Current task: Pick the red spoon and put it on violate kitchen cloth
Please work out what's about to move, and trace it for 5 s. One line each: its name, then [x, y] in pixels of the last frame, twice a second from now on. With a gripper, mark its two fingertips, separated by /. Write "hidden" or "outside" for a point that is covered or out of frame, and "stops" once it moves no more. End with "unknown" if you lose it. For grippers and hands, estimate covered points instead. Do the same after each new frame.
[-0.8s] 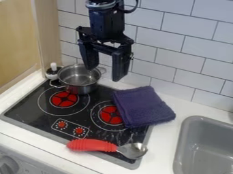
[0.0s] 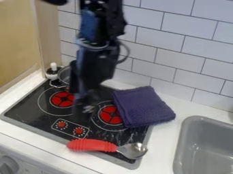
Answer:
red-handled spoon: [108, 148] [108, 148] [108, 148] [108, 148] [108, 145] [109, 145] [111, 135] [129, 105] [143, 99] [151, 103] [150, 106]
black robot gripper: [84, 122]/[75, 99] [80, 139]/[80, 114] [76, 156]/[84, 130] [82, 165]/[92, 139] [92, 158]/[98, 141] [96, 154]/[99, 143] [97, 143]/[100, 132] [115, 112]/[118, 103] [130, 105]/[133, 96] [140, 108]/[142, 100] [139, 112]/[143, 100]

